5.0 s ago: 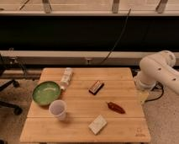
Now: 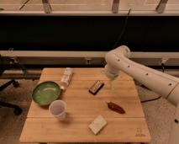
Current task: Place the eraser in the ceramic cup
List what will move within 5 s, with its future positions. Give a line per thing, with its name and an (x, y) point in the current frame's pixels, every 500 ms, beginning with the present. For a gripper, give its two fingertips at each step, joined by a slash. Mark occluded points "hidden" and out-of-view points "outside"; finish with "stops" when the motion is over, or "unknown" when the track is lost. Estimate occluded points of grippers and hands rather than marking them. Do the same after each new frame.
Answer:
robot's right gripper: (112, 90)/(102, 75) (111, 90)/(101, 76) (110, 90)/(99, 76) (110, 90)/(98, 77) (109, 89)/(97, 77) (109, 89)/(96, 77) (108, 88)/(95, 78) (108, 88)/(95, 78) (108, 87)/(94, 78) (108, 87)/(93, 79) (107, 87)/(93, 79)

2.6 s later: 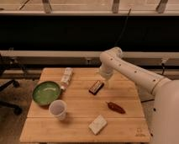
black eraser with orange label: (96, 87) (96, 87) (96, 87) (96, 87) (96, 87) (96, 87) (95, 87) (94, 88) (92, 88) (90, 88) (88, 88)
robot's right gripper: (108, 89)/(95, 77) (108, 88)/(95, 78) (108, 88)/(94, 78) (108, 87)/(94, 78) (107, 87)/(93, 79) (107, 87)/(92, 79) (106, 90)/(91, 84) (105, 92)/(91, 86) (102, 91)/(95, 88) (99, 89)/(98, 89) (98, 89)/(97, 88)

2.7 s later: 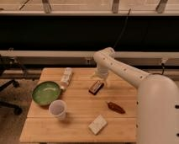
black eraser with orange label: (96, 87) (95, 88) (93, 88) (91, 88) (89, 88) (88, 88) (86, 88) (84, 88) (82, 89) (80, 89) (76, 91)
robot's right gripper: (107, 88)/(92, 81) (106, 91)/(91, 85) (104, 92)/(92, 87) (100, 90)/(96, 89) (98, 89)/(97, 88) (97, 89)/(96, 88) (95, 88)/(94, 88) (92, 88)/(91, 87) (88, 86)/(87, 86) (83, 87)/(82, 87) (77, 89)/(75, 89)

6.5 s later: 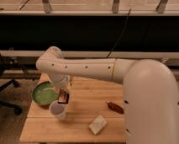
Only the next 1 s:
black eraser with orange label: (64, 96) (61, 100) (58, 104)
robot's right gripper: (65, 95)/(64, 95) (62, 97)/(61, 97) (60, 101)/(57, 101)

